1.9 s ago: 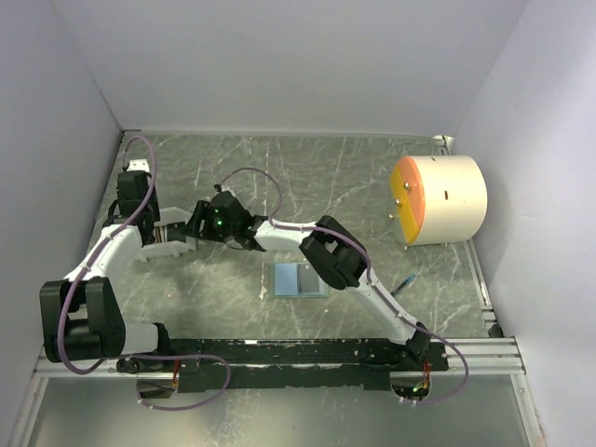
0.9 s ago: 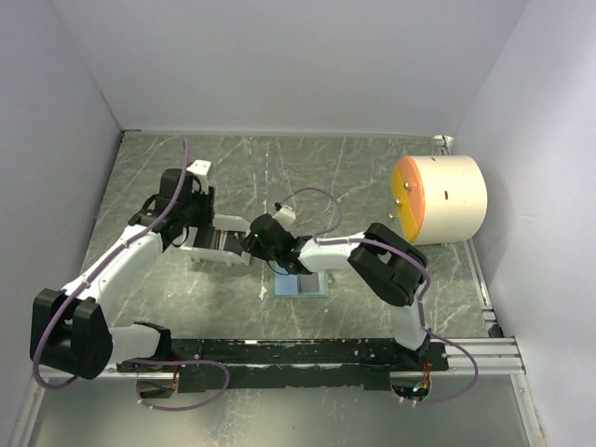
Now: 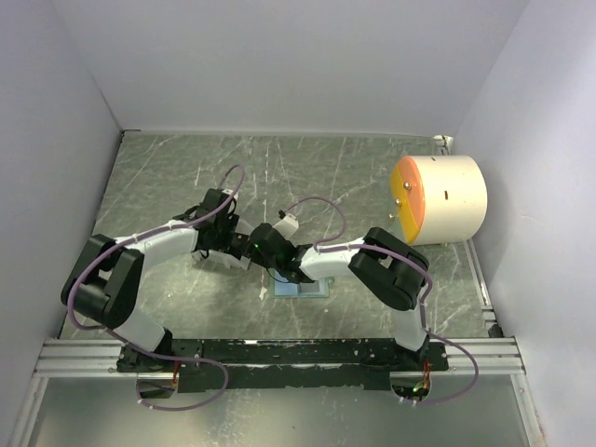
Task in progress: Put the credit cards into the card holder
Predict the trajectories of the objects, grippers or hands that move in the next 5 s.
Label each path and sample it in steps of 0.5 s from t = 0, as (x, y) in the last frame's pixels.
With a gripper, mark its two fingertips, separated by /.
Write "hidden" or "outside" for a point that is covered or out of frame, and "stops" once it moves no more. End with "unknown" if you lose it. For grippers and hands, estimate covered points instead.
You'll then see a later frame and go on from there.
black credit card: hidden (226, 242) (224, 241) (220, 242) (218, 242) (220, 242) (220, 241) (218, 239) (216, 235) stops
robot's left gripper: (204, 235)/(223, 241) (199, 225)/(212, 230) (197, 221)/(207, 225) (190, 221)/(196, 223) (188, 220)/(195, 223) (202, 220)/(202, 220) (207, 218)/(208, 218) (207, 218)/(208, 219) (211, 210)/(211, 210) (216, 213)/(216, 213) (214, 216)/(214, 216)
robot's right gripper: (243, 248)/(252, 252) (243, 247)/(252, 252) (242, 247)/(251, 251) (241, 247)/(248, 250) (241, 247)/(248, 251) (245, 250)/(252, 254) (248, 232)/(265, 233) (235, 231)/(247, 225) (243, 236)/(247, 235) (246, 238)/(250, 236) (247, 238)/(251, 236)

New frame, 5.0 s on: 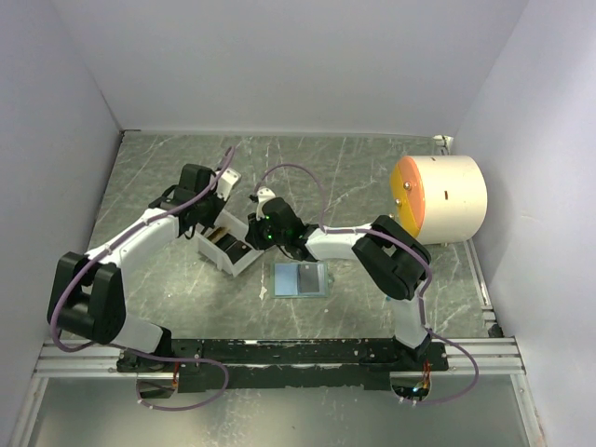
black credit card: (221, 235) (219, 232) (217, 229) (216, 216) (215, 200) (238, 214) (266, 235) (277, 245) (288, 256) (299, 266) (302, 274)
robot's left gripper: (214, 215)/(214, 215) (214, 213)/(214, 213) (214, 214)/(214, 214) (197, 198)/(197, 198) (200, 190)/(200, 190) (244, 210)/(244, 210) (253, 224)/(253, 224) (254, 224)/(256, 226) (246, 222)/(254, 228) (265, 250)/(271, 253) (277, 277)/(277, 277)
robot's right gripper: (247, 238)/(252, 236) (248, 237)/(252, 236) (249, 237)/(253, 235) (247, 232)/(254, 229) (247, 215)/(259, 209) (268, 225)/(273, 221) (272, 224)/(273, 223) (277, 231)/(277, 231) (290, 238)/(290, 238) (304, 256)/(305, 256) (307, 267)/(308, 267)

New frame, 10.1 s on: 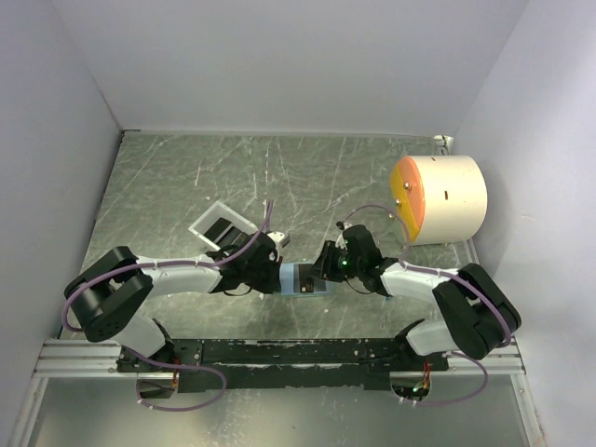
black credit card: (304, 277) (295, 278) stops
robot's left gripper: (280, 289)/(280, 289) (280, 289)/(280, 289) (280, 289)/(280, 289) (281, 289)/(281, 289) (274, 285)/(279, 288) (256, 232)/(266, 237) (211, 210)/(228, 218) (219, 221)/(230, 229) (220, 224)/(230, 232) (224, 225)/(229, 229) (227, 224)/(230, 227)
robot's right gripper: (307, 273)/(314, 275) (300, 276)/(306, 277) (297, 275)/(302, 276) (295, 276)/(301, 276) (296, 270)/(305, 270) (297, 265)/(306, 265) (297, 263)/(306, 262) stops

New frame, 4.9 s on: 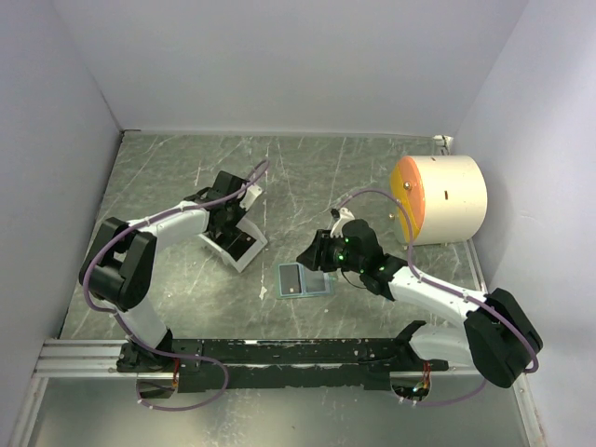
black credit card: (218, 229) (218, 229) (218, 229) (218, 229) (218, 228) (218, 226) (218, 225) (219, 210) (239, 216) (277, 251) (287, 274)
robot's left gripper: (227, 224)/(230, 227) (229, 226)/(233, 229) (229, 228)/(233, 231) (229, 228)/(233, 230) (230, 228)/(232, 229) (228, 226)/(229, 226) (221, 222)/(221, 222) (221, 201)/(221, 201) (240, 203)/(240, 203) (279, 244)/(279, 244) (284, 262)/(284, 262)
robot's right gripper: (298, 259)/(307, 258) (298, 259)/(307, 259) (298, 259)/(306, 258) (298, 260)/(307, 259) (298, 259)/(307, 259) (298, 259)/(306, 259) (298, 259)/(306, 259) (299, 260)/(316, 260) (308, 261)/(329, 261) (315, 265)/(337, 265) (319, 272)/(333, 272)

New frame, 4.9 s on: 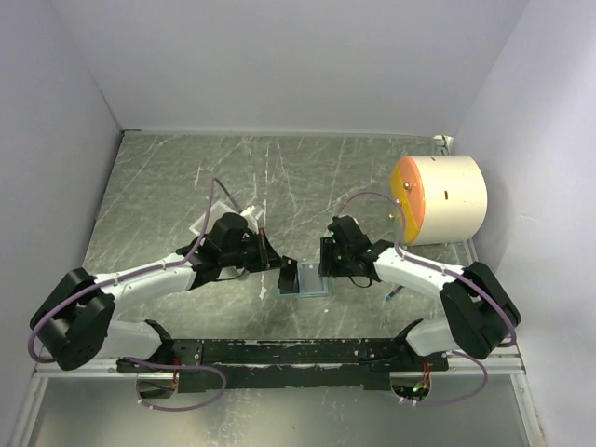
light blue card holder: (304, 279) (292, 280) stops
black credit card: (290, 278) (277, 278) stops
black credit card: (288, 274) (283, 273) (281, 281) (281, 286) (283, 284) (284, 284) (285, 284) (288, 281) stops
robot's left gripper: (285, 263)/(285, 263) (281, 261)/(281, 261) (280, 273)/(280, 273) (280, 275)/(280, 275) (281, 273)/(281, 273) (281, 275)/(281, 275) (282, 275)/(282, 275) (285, 271)/(285, 271) stops
robot's right gripper: (320, 271)/(335, 271) (312, 278)/(323, 278) stops

